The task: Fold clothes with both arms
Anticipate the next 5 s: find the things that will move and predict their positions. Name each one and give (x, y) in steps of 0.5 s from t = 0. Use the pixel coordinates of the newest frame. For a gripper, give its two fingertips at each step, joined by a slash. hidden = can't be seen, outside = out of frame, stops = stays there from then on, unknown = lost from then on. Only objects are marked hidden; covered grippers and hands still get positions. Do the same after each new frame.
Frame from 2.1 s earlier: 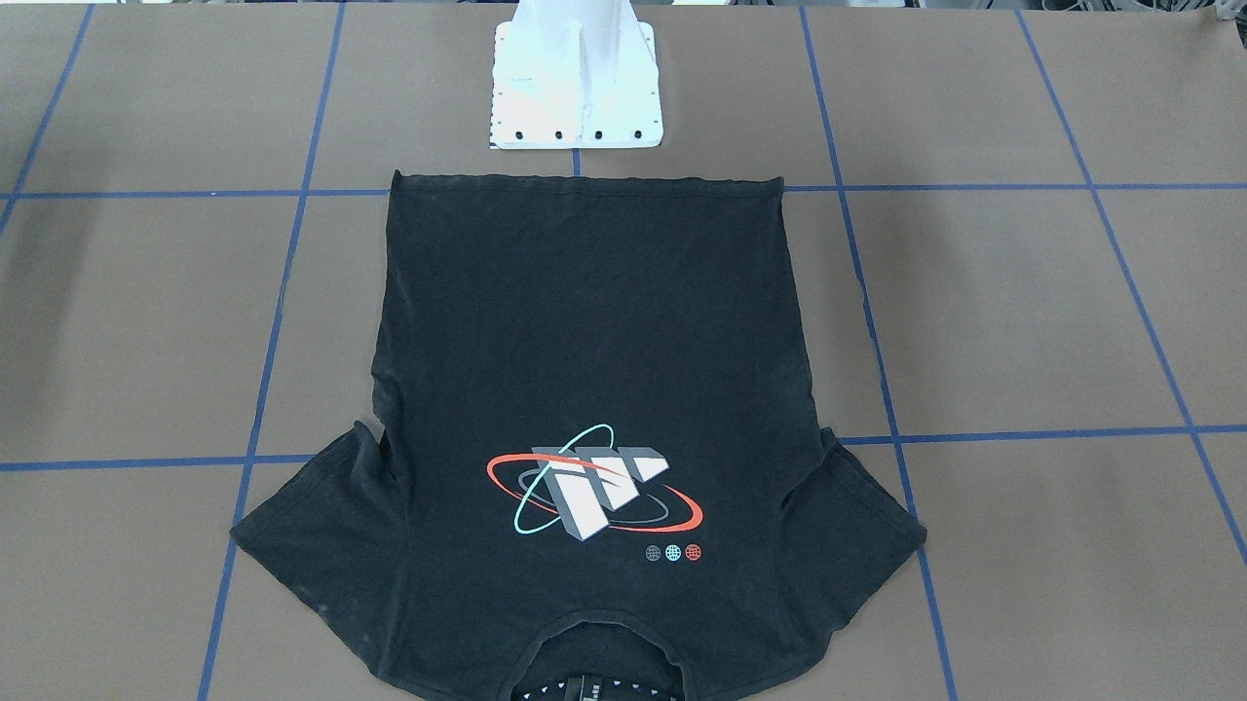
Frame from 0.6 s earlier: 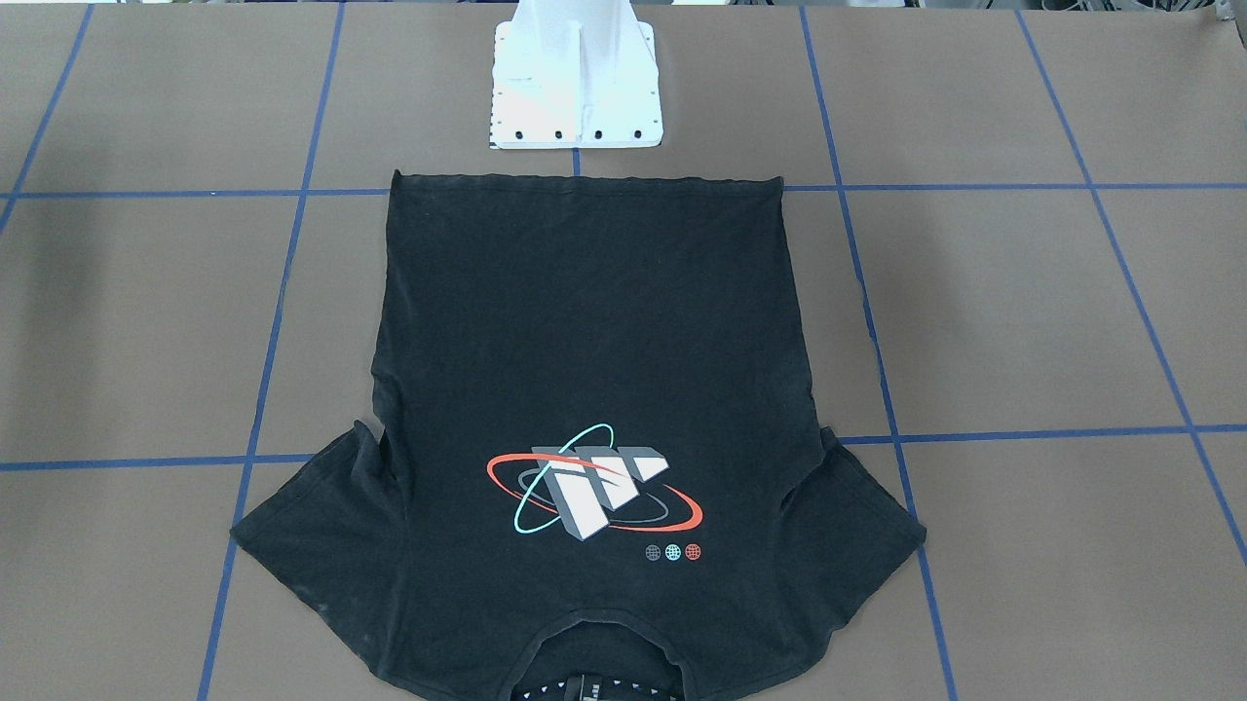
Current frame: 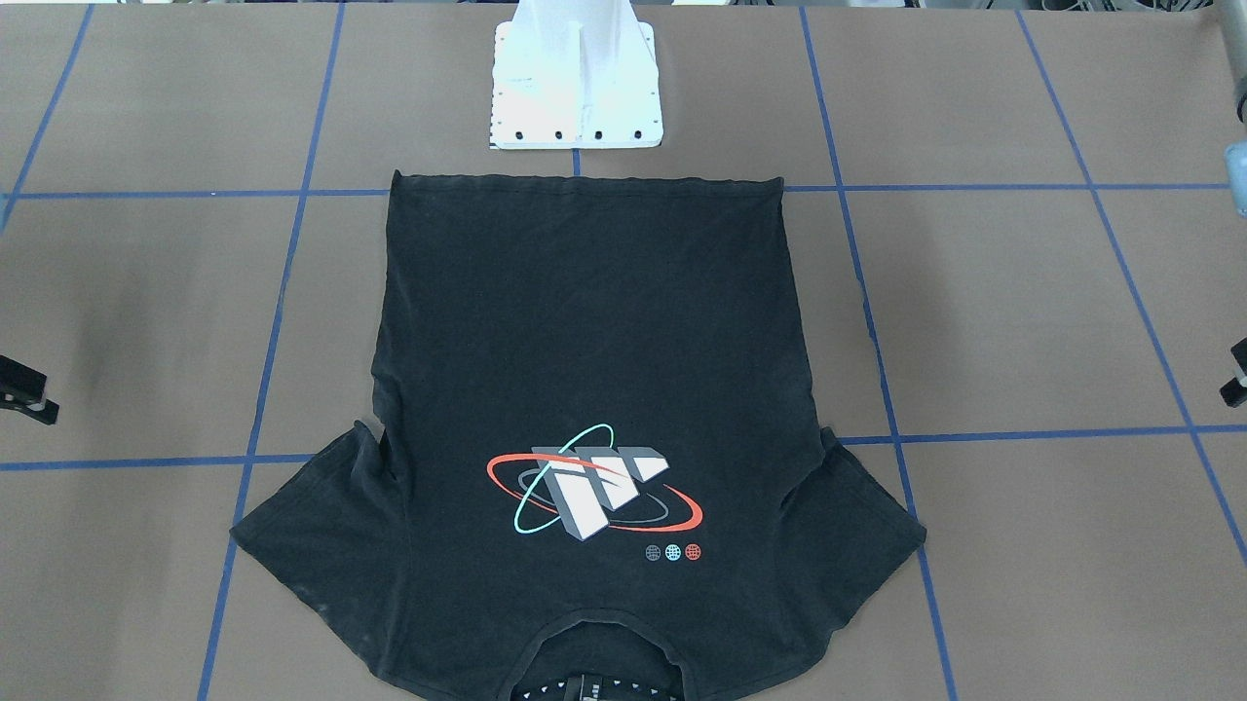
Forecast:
robot's left gripper: outside/(1229, 399) outside/(1184, 439) (1234, 479)/(1156, 457) stops
robot's right gripper: (49, 416)/outside (194, 491)/(112, 509) (274, 517)/(201, 532) (280, 518)/(214, 531) (273, 526)/(217, 536) (270, 526)/(218, 535) (263, 528)/(225, 534) (252, 529)/(236, 532) (246, 528)/(240, 530) (253, 521)/(252, 522) (341, 494)/(340, 495)

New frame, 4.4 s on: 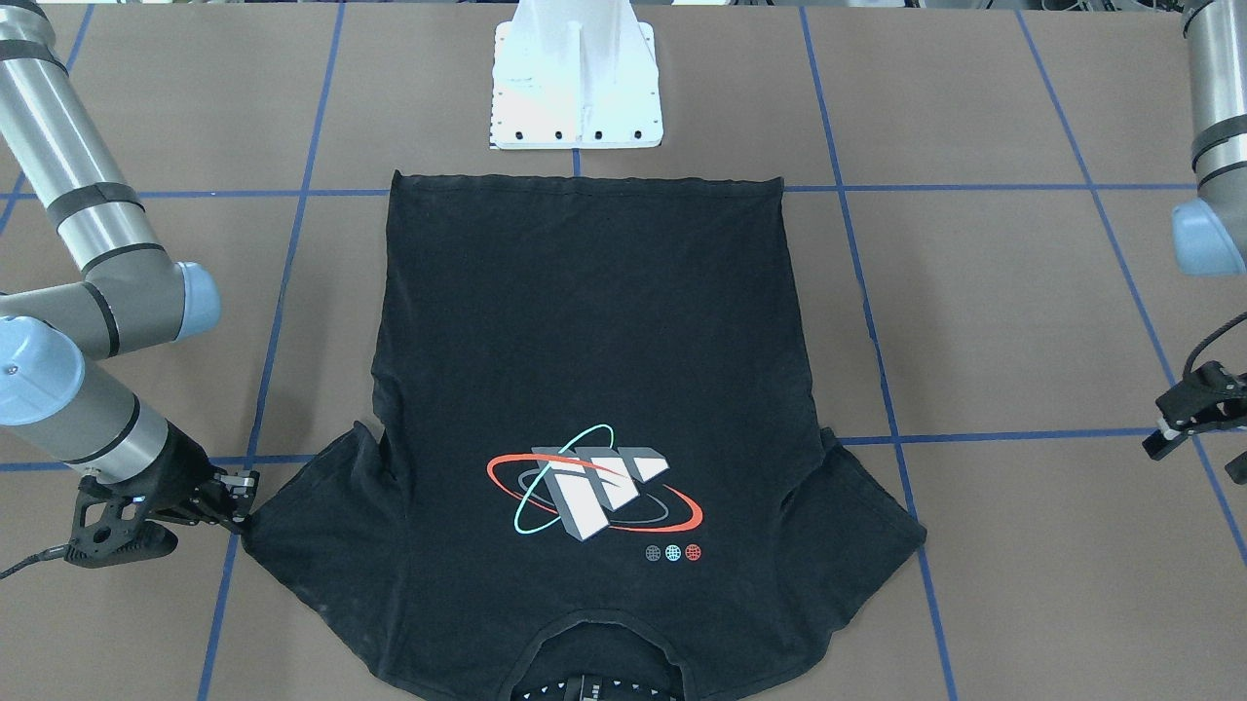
robot's left gripper: (1228, 477)/(1151, 454) (1228, 477)/(1151, 454) (1228, 475)/(1152, 453) (1229, 473)/(1153, 451) (1230, 473)/(1153, 451) (1230, 473)/(1154, 451) (1229, 474)/(1152, 453) (1156, 494)/(1083, 478) (1007, 522)/(942, 513) (962, 545)/(901, 540) (928, 545)/(876, 541)
robot's right gripper: (251, 525)/(250, 525) (314, 496)/(313, 496) (456, 517)/(455, 517) (485, 555)/(484, 555) (494, 577)/(493, 577) (516, 568)/(515, 568) (536, 571)/(512, 572) (538, 550)/(458, 554) (448, 524)/(371, 527) (439, 519)/(362, 522) (441, 516)/(363, 520)

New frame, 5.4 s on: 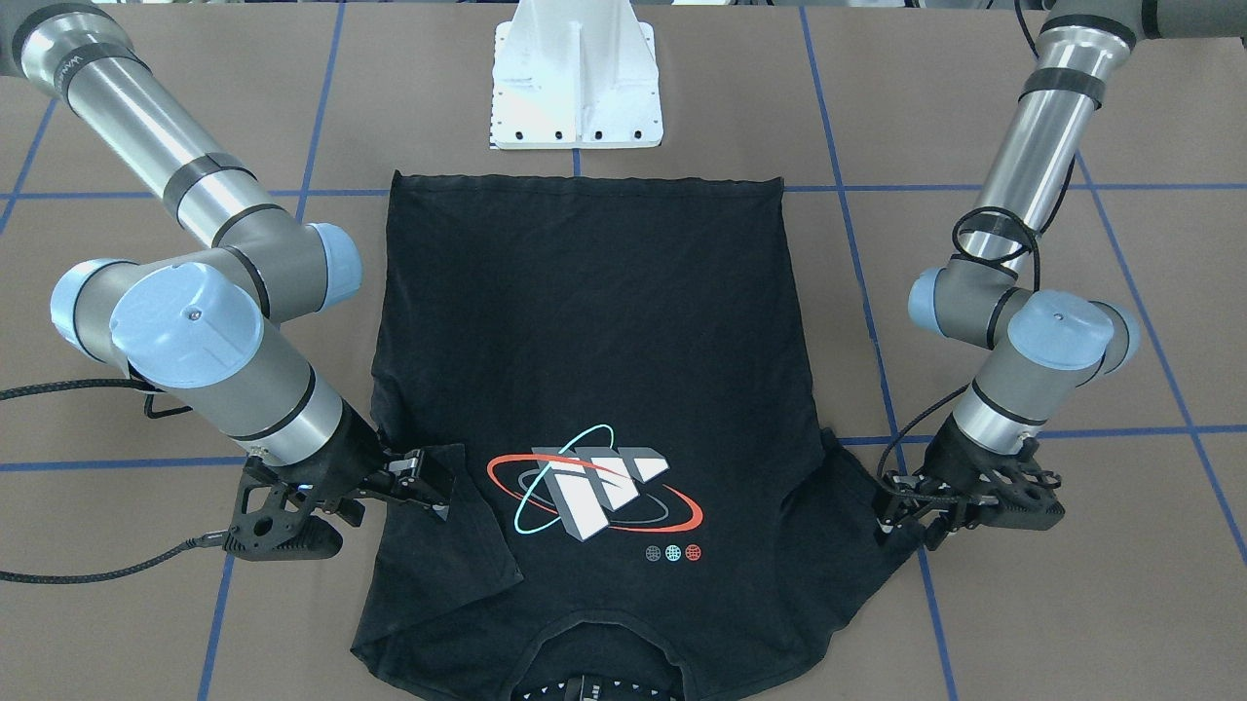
robot's left gripper: (927, 545)/(878, 541) (914, 547)/(888, 545) (895, 546)/(894, 546) (849, 521)/(848, 521) (760, 544)/(759, 544) (711, 567)/(710, 568) (678, 566)/(678, 566) (676, 577)/(676, 578) (672, 568)/(658, 578) (686, 493)/(637, 512) (753, 405)/(706, 413)
robot's right gripper: (443, 515)/(366, 519) (444, 514)/(367, 518) (442, 514)/(365, 517) (438, 513)/(361, 517) (435, 513)/(358, 516) (430, 514)/(353, 517) (422, 514)/(347, 516) (421, 511)/(345, 513) (421, 507)/(346, 510) (387, 443)/(314, 448) (365, 326)/(300, 330)

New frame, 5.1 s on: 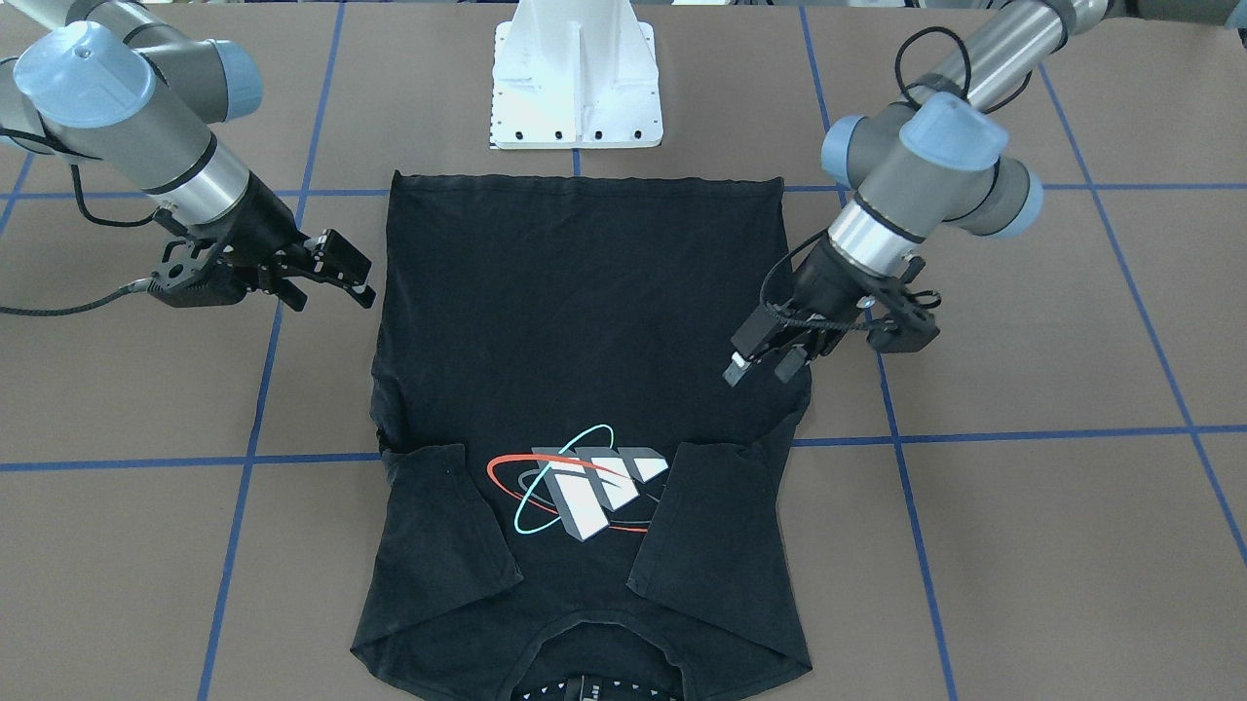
robot's left gripper: (776, 383)/(728, 387) (836, 300)/(789, 291) (842, 290)/(793, 276) (840, 290)/(790, 275) (839, 292)/(790, 277) (839, 294)/(790, 280) (845, 292)/(796, 278) (845, 243)/(798, 232) (810, 202)/(765, 198) (793, 183)/(750, 183) (791, 183)/(750, 185)
robot's right gripper: (371, 303)/(308, 307) (411, 209)/(353, 215) (432, 175)/(375, 180) (433, 176)/(383, 180) (421, 183)/(385, 185) (410, 185)/(399, 186) (417, 173)/(415, 173) (430, 153)/(428, 153) (445, 141)/(443, 141) stops

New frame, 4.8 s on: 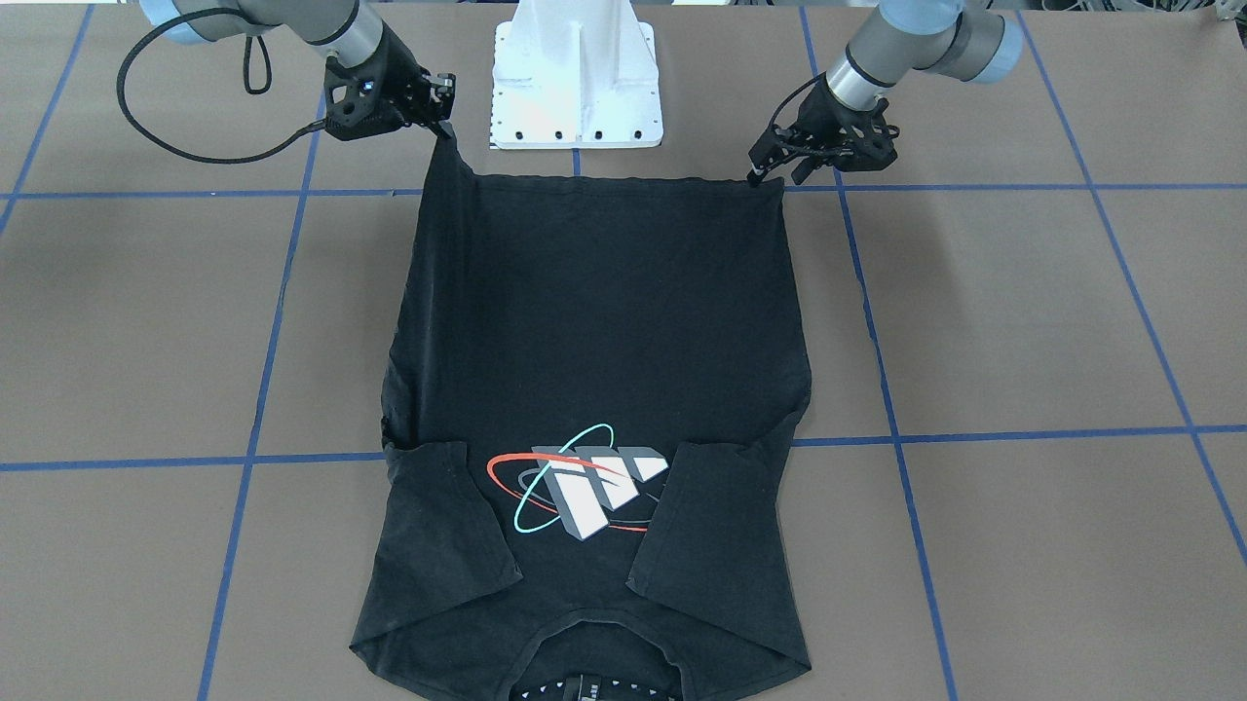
black printed t-shirt: (592, 442) (592, 442) (592, 442) (592, 442) (592, 442) (592, 442) (592, 440) (587, 416) (572, 355) (563, 311) (563, 289)
robot's left gripper: (792, 183)/(751, 184) (788, 183)/(747, 186) (786, 183)/(746, 186) (786, 181)/(745, 184) (783, 183)/(748, 186) (778, 185)/(750, 187) (763, 182)/(757, 183) (752, 163)/(751, 163) (720, 85)/(718, 85) (707, 4)/(706, 4) outside
robot's right gripper: (449, 135)/(447, 135) (449, 133)/(448, 134) (449, 133)/(447, 134) (448, 134)/(447, 134) (448, 133)/(447, 134) (448, 133)/(447, 134) (449, 133)/(447, 133) (447, 113)/(445, 114) (418, 53)/(416, 53) (388, 4)/(386, 5) (369, 28)/(368, 28)

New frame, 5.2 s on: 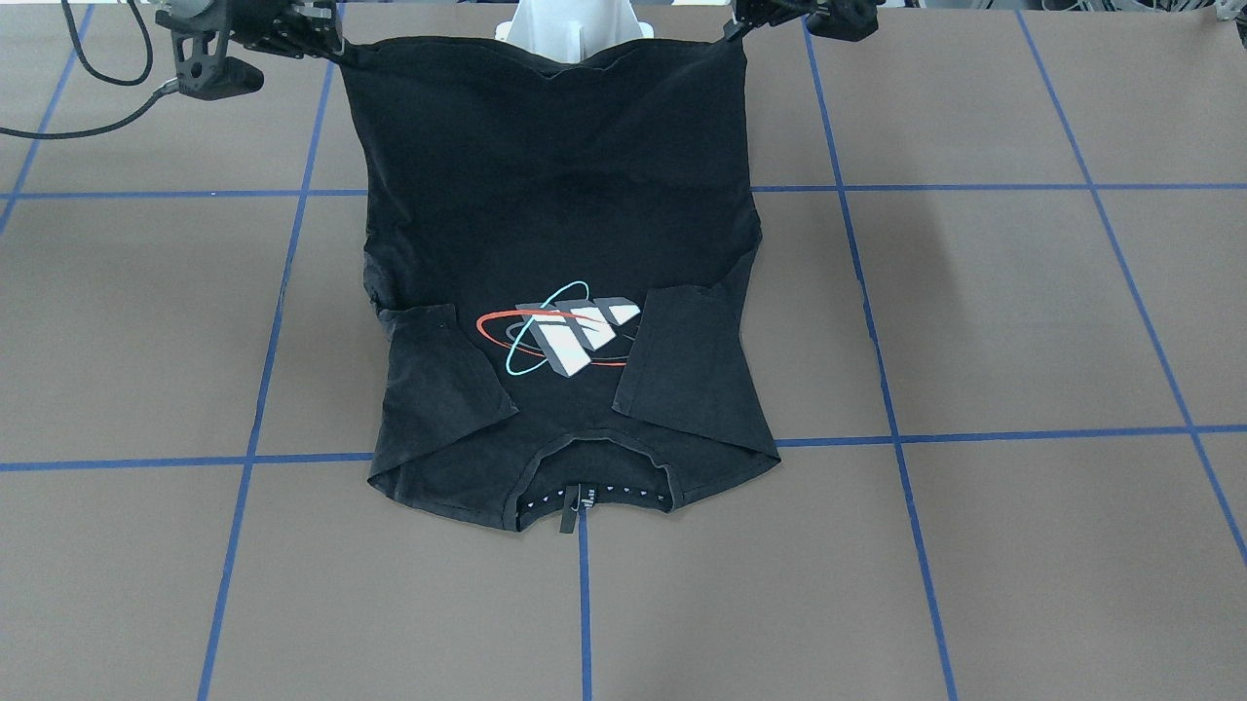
black printed t-shirt: (563, 278) (565, 311) (566, 344) (567, 361) (567, 362) (568, 363) (571, 367) (572, 373) (571, 382) stops
robot's left gripper: (729, 37)/(727, 37) (754, 127)/(753, 127) (796, 205)/(795, 205) (807, 252)/(806, 252) (806, 266)/(805, 266) (783, 297)/(782, 298) (805, 323)/(804, 323) (817, 360)/(816, 360) (812, 403)/(811, 404) (832, 419)/(831, 420) (835, 422)/(834, 423)
robot's right gripper: (353, 62)/(351, 62) (330, 151)/(328, 151) (320, 256)/(319, 256) (308, 327)/(306, 327) (307, 338)/(305, 337) (328, 343)/(327, 343) (347, 388)/(345, 388) (335, 421)/(333, 420) (326, 439)/(325, 438) (314, 455)/(313, 454) (323, 461)/(321, 460)

